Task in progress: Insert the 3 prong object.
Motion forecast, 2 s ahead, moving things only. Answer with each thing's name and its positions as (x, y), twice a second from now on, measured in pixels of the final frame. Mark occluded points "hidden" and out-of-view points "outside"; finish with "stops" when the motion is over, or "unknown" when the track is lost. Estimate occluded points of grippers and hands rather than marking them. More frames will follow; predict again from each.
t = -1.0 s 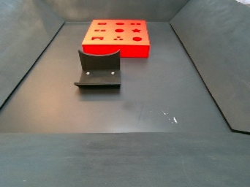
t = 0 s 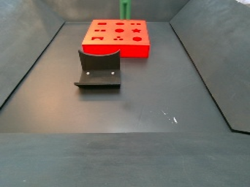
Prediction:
green three-prong peg: (125, 9) (122, 12) (118, 16) (117, 18) (118, 19)

